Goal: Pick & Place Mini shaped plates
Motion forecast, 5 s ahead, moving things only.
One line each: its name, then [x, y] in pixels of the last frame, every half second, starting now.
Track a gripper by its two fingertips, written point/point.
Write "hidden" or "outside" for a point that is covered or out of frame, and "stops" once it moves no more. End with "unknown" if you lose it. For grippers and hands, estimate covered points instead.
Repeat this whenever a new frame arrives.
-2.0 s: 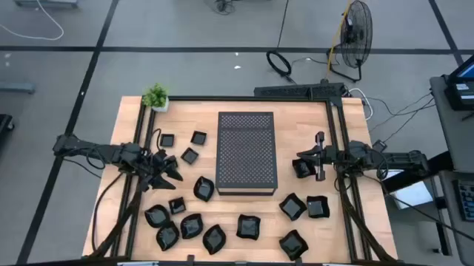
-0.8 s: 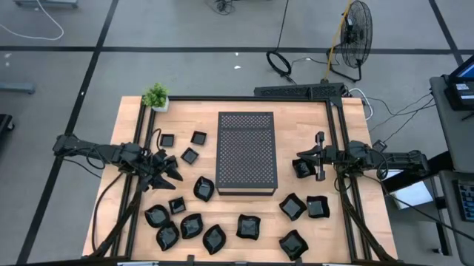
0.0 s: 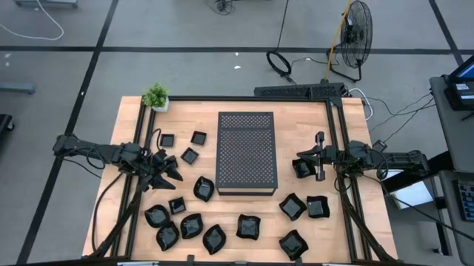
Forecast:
robot's left gripper: [183, 181]/[176, 189] [183, 181]/[176, 189] [183, 181]/[176, 189] [183, 181]/[176, 189] [183, 181]/[176, 189] [184, 180]/[176, 189] [185, 174]/[177, 186] [186, 165]/[180, 179] [185, 151]/[184, 166] stops

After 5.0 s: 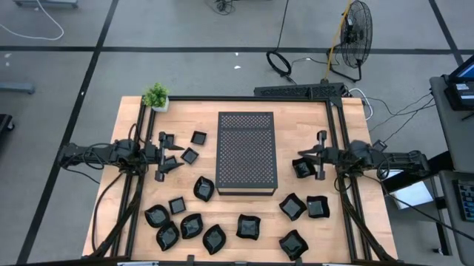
black wavy square plate: [304, 167] [304, 167] [304, 167] [304, 167] [304, 167] [304, 167] [303, 167] [302, 167] [294, 155] [286, 125] [280, 98]
robot's right gripper: [295, 155]/[295, 155] [299, 150]/[299, 150] [297, 148]/[297, 144] [294, 152]/[301, 146] [307, 160]/[315, 157] [306, 165]/[314, 162] [308, 165]/[313, 163] [309, 163]/[310, 163] [300, 150]/[300, 150] [294, 120]/[294, 120] [290, 90]/[290, 90]

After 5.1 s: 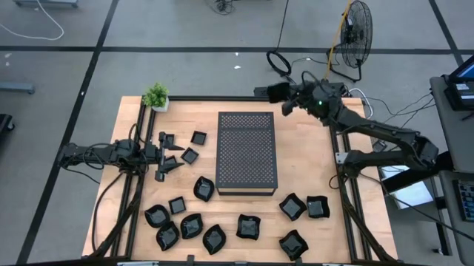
black wavy square plate: [278, 92] [259, 120] stops
black wavy square plate: [318, 207] [318, 207] [318, 207] [318, 207] [318, 207] [318, 207] [318, 207] [318, 207] [317, 206] [315, 200] [310, 185]
robot's right gripper: [287, 86]/[287, 86] [264, 111]/[264, 111] [265, 115]/[265, 115] [267, 113]/[268, 112] [267, 111]/[270, 108] [306, 154]/[310, 149] [312, 186]/[315, 180] [313, 198]/[314, 191] [315, 199]/[316, 194] [315, 192]/[315, 192] [318, 179]/[318, 179]

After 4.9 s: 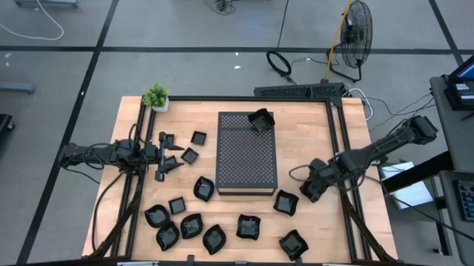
black wavy square plate: [312, 190] [302, 168] [293, 146] [280, 121] [262, 104] [259, 111] [260, 114] [260, 115] [260, 116] stops
robot's right gripper: [318, 182]/[318, 182] [309, 166]/[309, 166] [296, 149]/[296, 149] [292, 113]/[292, 113] [267, 101]/[267, 101] [266, 106]/[266, 106] [269, 109]/[269, 109] [270, 113]/[270, 113] stops

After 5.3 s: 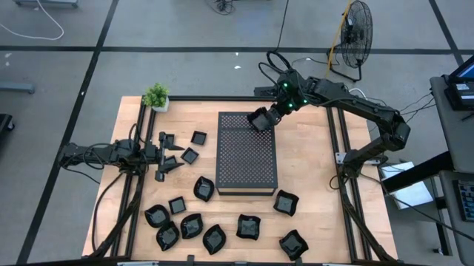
black wavy square plate: [286, 202] [286, 202] [286, 202] [286, 202] [286, 202] [286, 202] [286, 202] [287, 200] [288, 199] [294, 193] [298, 184]
robot's right gripper: [267, 113]/[269, 111] [268, 117]/[271, 114] [278, 147]/[280, 143] [290, 171]/[291, 166] [290, 185]/[291, 180] [287, 195]/[288, 191] [289, 196]/[290, 191] [292, 195]/[293, 191] [292, 193]/[292, 193] [296, 187]/[296, 187] [309, 181]/[309, 181]

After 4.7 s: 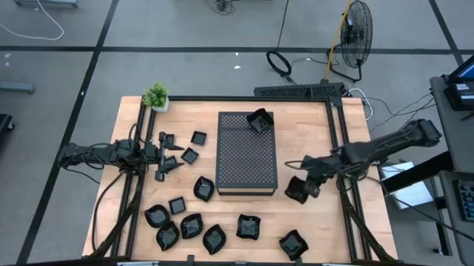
black wavy square plate: [298, 190] [298, 180] [281, 143] [266, 112] [261, 111] [261, 114] [261, 115] [261, 116] [261, 117] stops
robot's right gripper: [303, 185]/[303, 185] [302, 176]/[302, 176] [284, 140]/[284, 140] [274, 108]/[274, 108] [267, 109]/[267, 109] [271, 115]/[271, 115] [271, 115]/[271, 115] stops

